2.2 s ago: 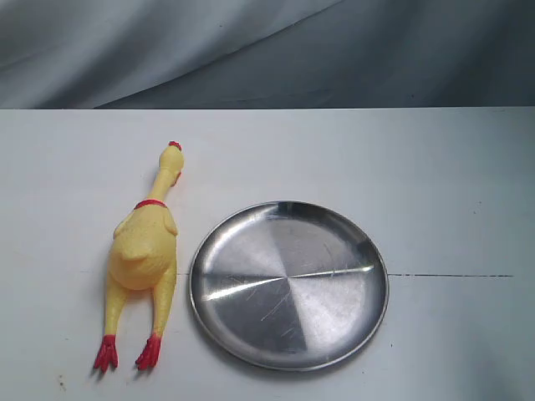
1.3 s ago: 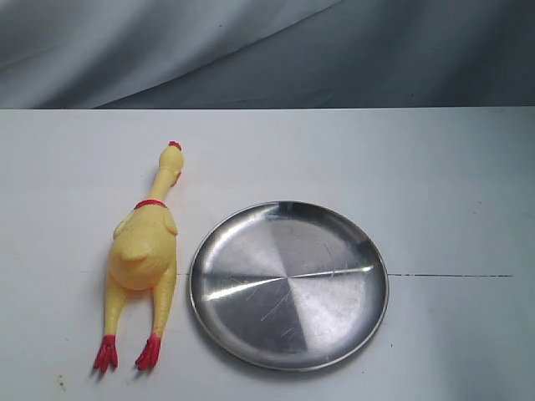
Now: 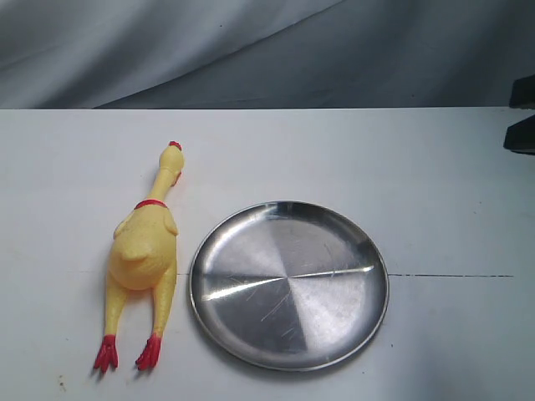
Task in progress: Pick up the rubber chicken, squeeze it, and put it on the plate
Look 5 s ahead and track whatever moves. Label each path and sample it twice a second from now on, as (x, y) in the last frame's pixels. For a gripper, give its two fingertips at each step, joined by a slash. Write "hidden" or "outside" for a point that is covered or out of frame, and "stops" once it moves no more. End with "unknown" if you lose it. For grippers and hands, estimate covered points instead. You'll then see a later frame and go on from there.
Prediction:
robot's left gripper: outside outside outside outside outside outside (29, 245)/(65, 227) (56, 270)/(102, 271) (83, 294)/(129, 301) (103, 291)/(154, 304) (92, 292)/(144, 307)
robot's right gripper: (505, 143)/(505, 143) (484, 148)/(484, 148) (487, 142)/(487, 142) (441, 148)/(441, 148) (426, 152)/(426, 152) (432, 134)/(432, 134) stops

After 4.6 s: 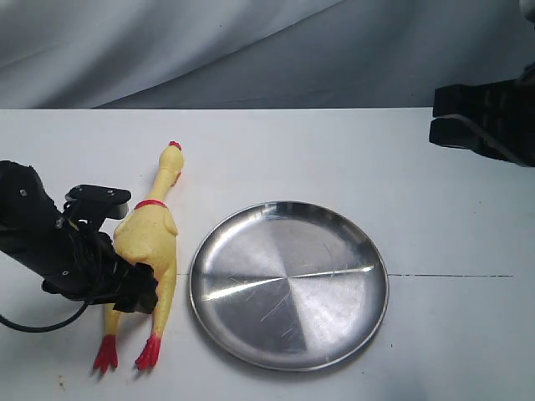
yellow rubber chicken: (145, 249) (143, 243) (142, 239) (136, 208) (150, 158) (210, 147) (248, 143) (252, 154) (270, 159) (288, 164) (294, 166)
robot's left gripper: (104, 293)/(155, 306) (92, 293)/(144, 309) (113, 298)/(125, 301) (107, 284)/(113, 286) (125, 212)/(130, 213) (196, 190)/(198, 191) (222, 198)/(225, 198) (225, 213)/(227, 213) (241, 209)/(242, 210) (257, 231)/(259, 232) (261, 212)/(263, 213)
robot's right gripper: (432, 134)/(432, 134) (432, 134)/(432, 134) (432, 134)/(432, 134) (432, 134)/(432, 134) (412, 172)/(412, 172) (360, 162)/(360, 162) (335, 128)/(335, 128) (325, 73)/(332, 148) (287, 87)/(301, 162) (280, 92)/(295, 167) (278, 128)/(288, 166)

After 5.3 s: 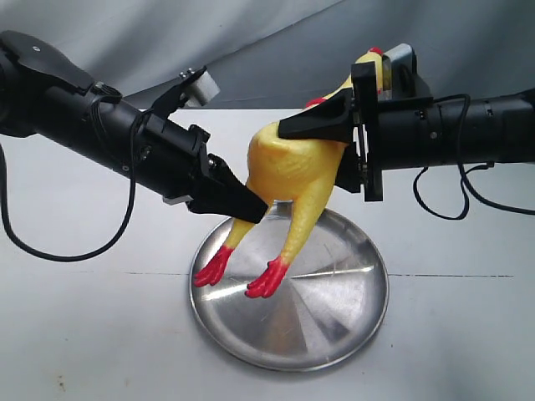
yellow rubber chicken: (295, 165) (294, 168) (293, 168) (290, 166) (290, 165) (289, 169) (289, 167) (289, 168) (288, 169) (284, 176) (276, 218)
robot's left gripper: (261, 213)/(262, 214) (262, 215)/(263, 216) (261, 217)/(262, 218) (258, 220)/(259, 221) (259, 217)/(260, 218) (257, 220)/(258, 221) (257, 220)/(258, 221) (258, 219)/(259, 219) (257, 220)/(258, 221) (252, 213)/(253, 214) (235, 253)/(236, 253)
robot's right gripper: (278, 131)/(289, 167) (279, 135)/(291, 170) (275, 114)/(298, 187) (279, 101)/(293, 166) (284, 122)/(292, 153) (281, 102)/(300, 172) (286, 109)/(297, 160) (288, 123)/(295, 152) (281, 100)/(302, 173) (305, 128)/(330, 191) (368, 113)/(383, 169)

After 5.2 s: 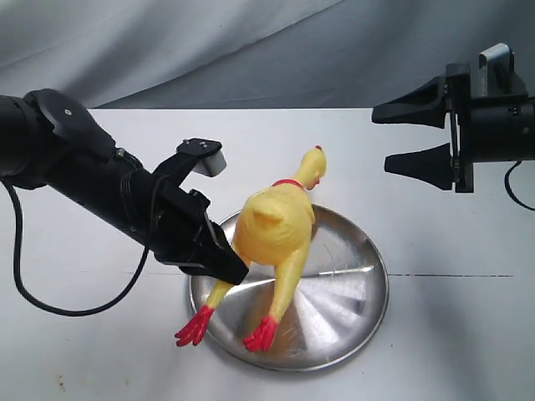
yellow rubber chicken: (273, 235) (278, 245) (273, 240) (276, 242) (281, 260) (284, 267) (285, 272) stops
robot's left gripper: (243, 275)/(244, 276) (249, 280)/(250, 281) (245, 281)/(247, 282) (245, 285)/(247, 285) (255, 313)/(257, 314) (234, 324)/(265, 341) (209, 205)/(221, 216) (90, 94)/(90, 94) outside stops
robot's right gripper: (369, 119)/(381, 164) (375, 141)/(376, 143) (418, 90)/(418, 90) (445, 73)/(445, 73) (445, 74)/(445, 74) (445, 74)/(445, 74) (444, 79)/(444, 79) (433, 154)/(433, 154) outside stops

